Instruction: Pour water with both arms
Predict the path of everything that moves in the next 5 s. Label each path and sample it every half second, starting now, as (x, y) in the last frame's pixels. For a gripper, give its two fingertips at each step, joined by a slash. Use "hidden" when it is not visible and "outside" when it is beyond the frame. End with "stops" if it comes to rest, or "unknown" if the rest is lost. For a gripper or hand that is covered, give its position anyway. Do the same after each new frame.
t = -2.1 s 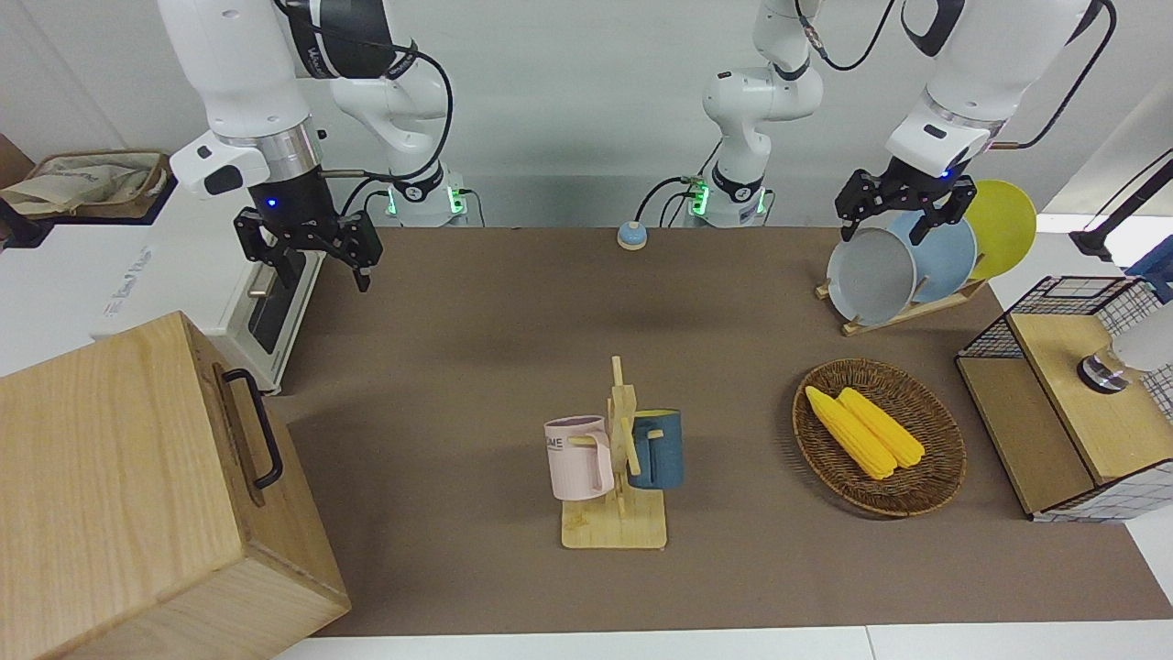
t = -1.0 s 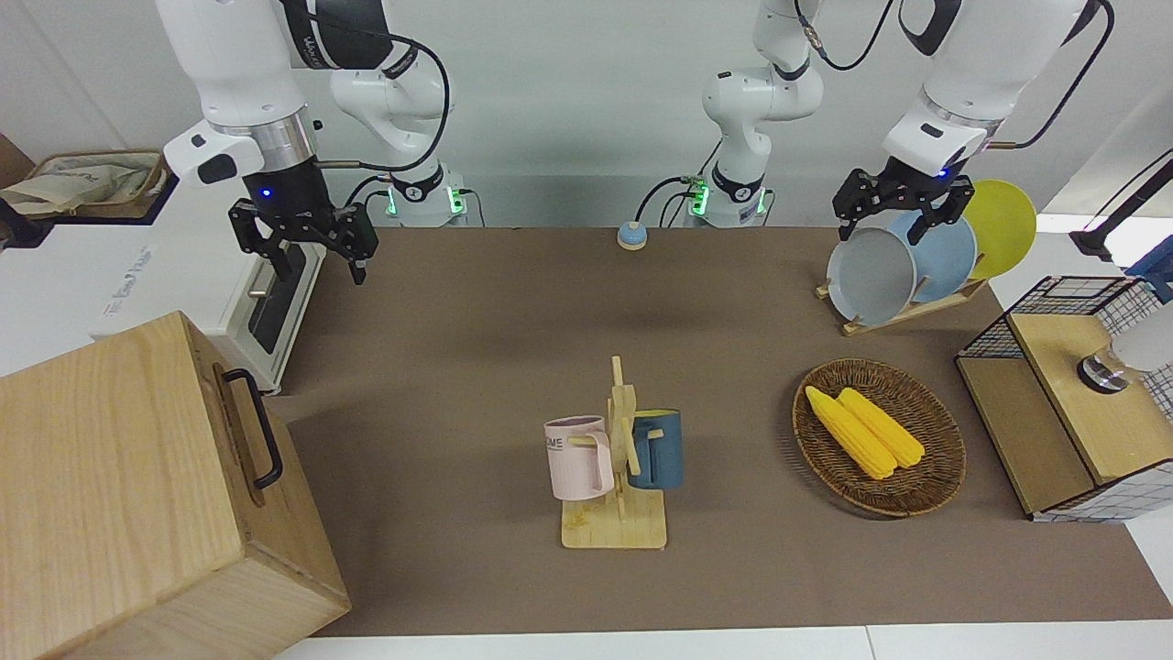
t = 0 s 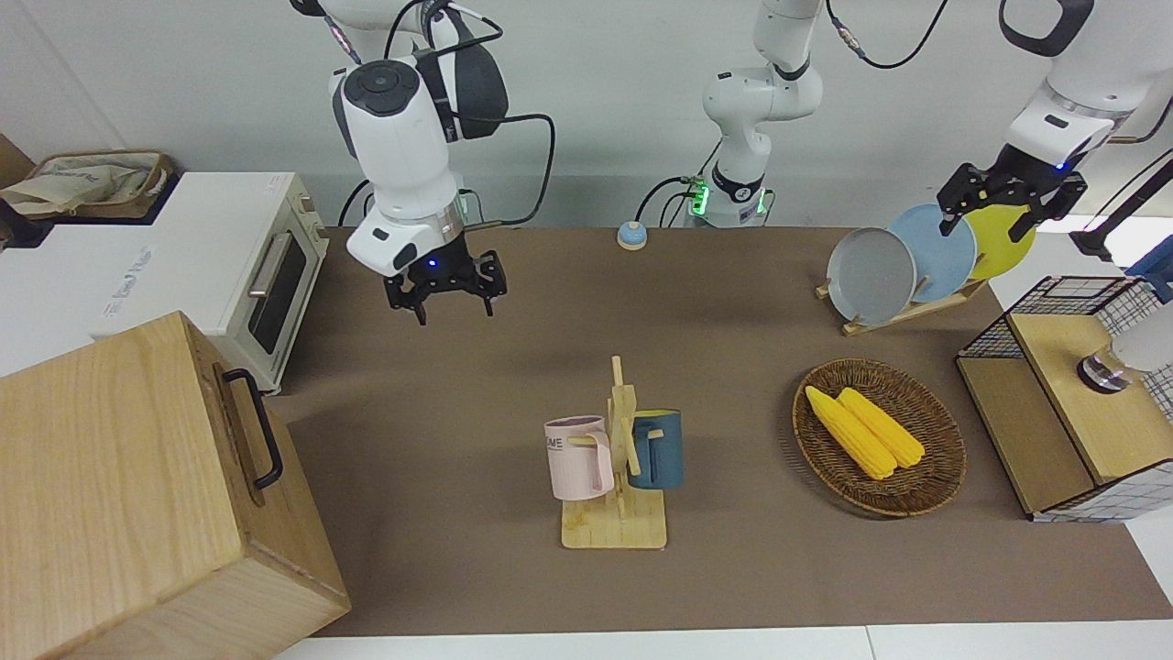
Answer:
pink mug: (579, 457) (579, 457) (579, 457) (579, 457) (579, 457) (581, 456) (578, 456) (553, 463) (515, 458) (475, 451) (439, 436)
left gripper: (422, 325)/(491, 315) (463, 369)/(529, 357) (491, 403)/(557, 385) (503, 441)/(564, 421) (524, 452)/(559, 428) (544, 446)/(555, 435) (539, 450)/(549, 439) (515, 456)/(526, 445) (477, 449)/(488, 440) (439, 441)/(450, 433) (404, 424)/(415, 417)
right gripper: (946, 233)/(1015, 240) (1015, 231)/(1084, 245) (1065, 229)/(1133, 238) (1103, 251)/(1167, 257) (1137, 282)/(1171, 280) (1139, 314)/(1171, 304) (1127, 335)/(1170, 320) (1122, 342)/(1164, 328) (1124, 350)/(1157, 332) (1127, 357)/(1150, 337) (1134, 356)/(1154, 334)

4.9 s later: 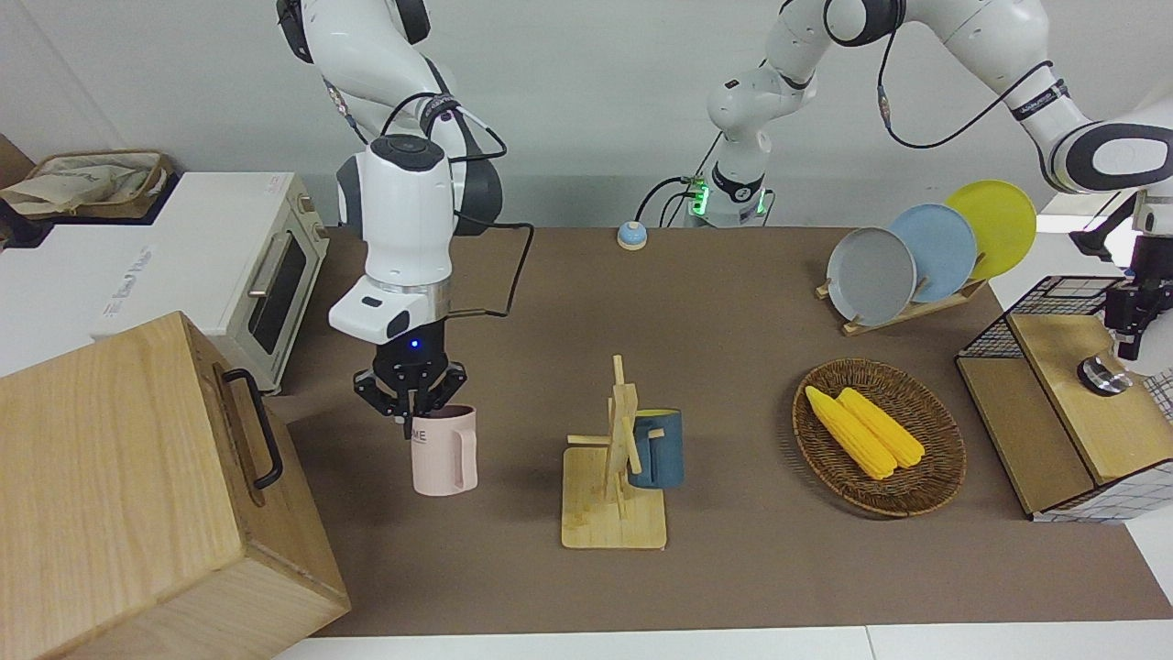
pink mug: (444, 451) (428, 396) (457, 344) (535, 312) (614, 315) (664, 325) (688, 333) (695, 339) stops
white bottle with metal cap: (1140, 350) (1155, 342) (1166, 324) (1166, 308) (1135, 293) (1069, 275) (991, 266) (918, 269) (882, 267) (846, 264) (797, 260)
left gripper: (407, 438)/(418, 431) (395, 386)/(407, 380) (426, 336)/(439, 330) (508, 302)/(521, 296) (592, 301)/(603, 296) (643, 312)/(654, 305) (668, 320)/(680, 313) (673, 327)/(686, 320) (643, 311)/(674, 311) (613, 294)/(662, 302) (540, 283)/(602, 292)
right gripper: (1127, 359)/(1149, 337) (1152, 347)/(1167, 326) (1168, 328)/(1171, 309) (1171, 308)/(1171, 290) (1127, 298)/(1146, 278) (1042, 290)/(1083, 267) (953, 285)/(1009, 260) (883, 286)/(940, 262) (851, 281)/(905, 260) (819, 276)/(871, 258) (772, 269)/(822, 255)

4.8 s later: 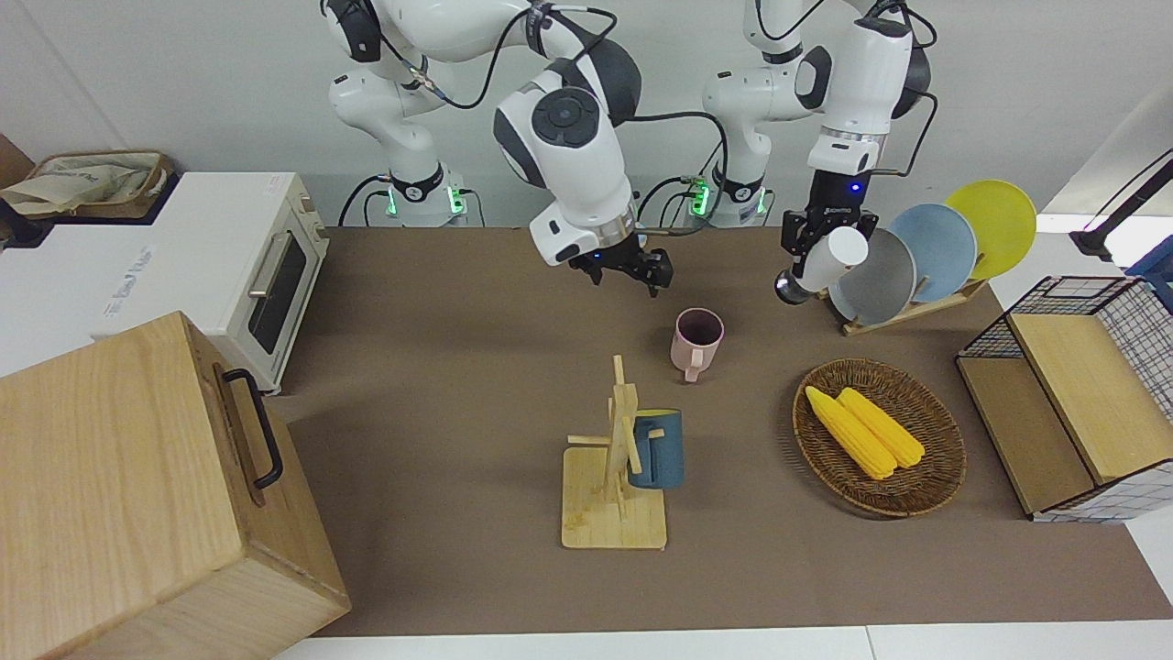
white bottle with metal cap: (825, 262) (754, 258) (732, 258) (722, 259) (712, 260) (707, 265) (703, 271) stops
left gripper: (596, 284)/(654, 297) (457, 281)/(523, 285) (385, 276)/(456, 276) (331, 270)/(406, 268) (277, 265)/(355, 260) (272, 262)/(351, 256) (275, 259)/(353, 253) (283, 257)/(362, 251) stops
right gripper: (799, 273)/(850, 257) (732, 264)/(780, 252) (710, 263)/(758, 253) (700, 263)/(748, 255) (690, 264)/(738, 256) (684, 268)/(734, 262) (679, 273)/(730, 269) stops

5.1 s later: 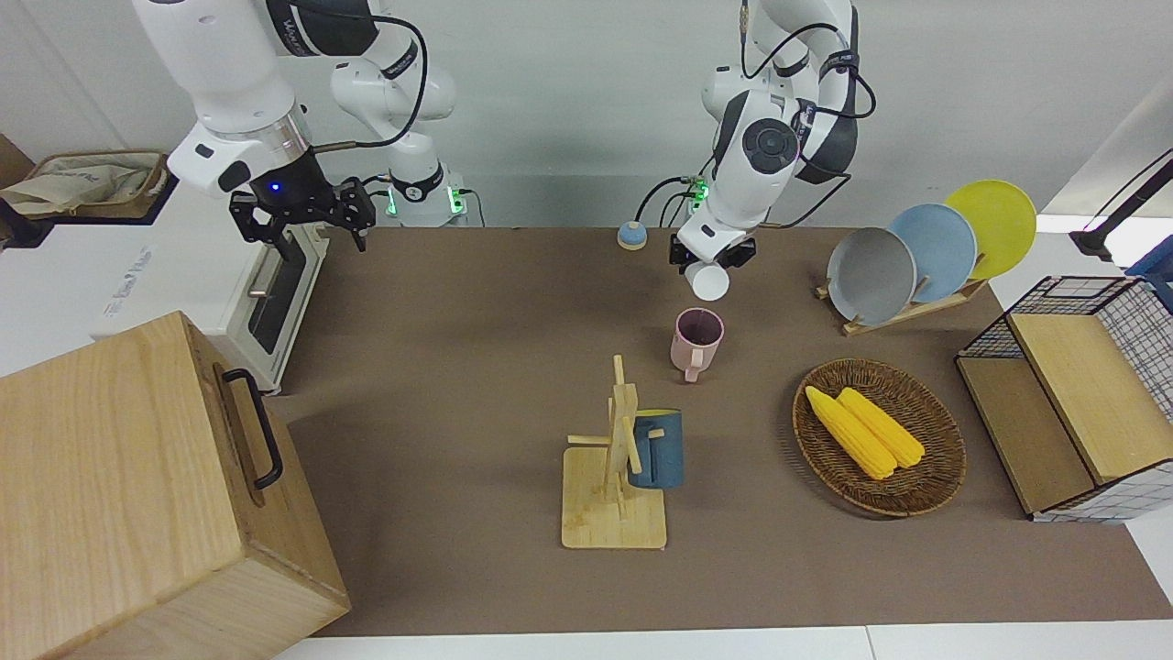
white bottle with metal cap: (706, 279) (708, 277) (710, 275) (712, 273) (713, 271) (714, 269) (753, 276) (824, 291) (937, 290) (1020, 296) (1092, 304)
right gripper: (682, 273)/(731, 275) (683, 271)/(733, 273) (685, 269)/(734, 271) (686, 268)/(735, 269) (687, 269)/(737, 267) (689, 271)/(738, 265) (726, 282)/(777, 271) (796, 301)/(849, 285) (906, 307)/(957, 280) (997, 311)/(1039, 283) (1078, 315)/(1112, 289)

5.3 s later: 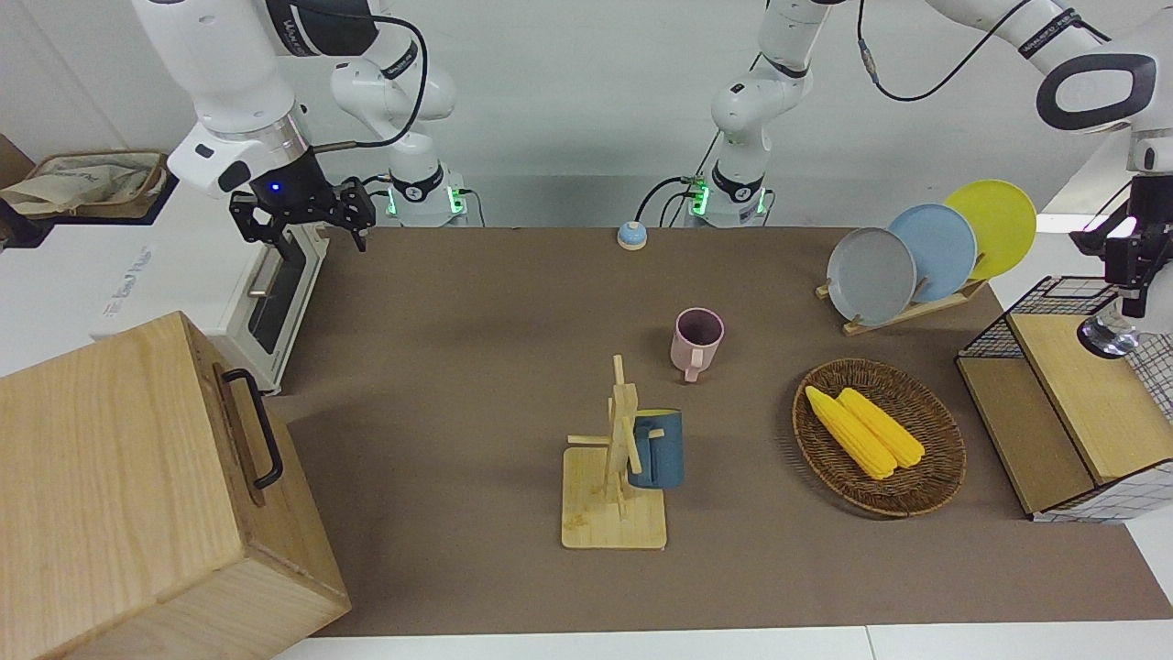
white bottle with metal cap: (1140, 310) (1143, 317) (1136, 326) (1135, 334) stops
right gripper: (1133, 317)/(1160, 293) (1136, 321)/(1164, 298) (1123, 332)/(1155, 310) (1121, 341)/(1152, 319) (1121, 347)/(1152, 325) (1120, 349)/(1155, 327) (1120, 343)/(1163, 324) (1119, 324)/(1167, 310) (1097, 291)/(1153, 285) (1053, 257)/(1114, 259) (958, 242)/(1021, 246)

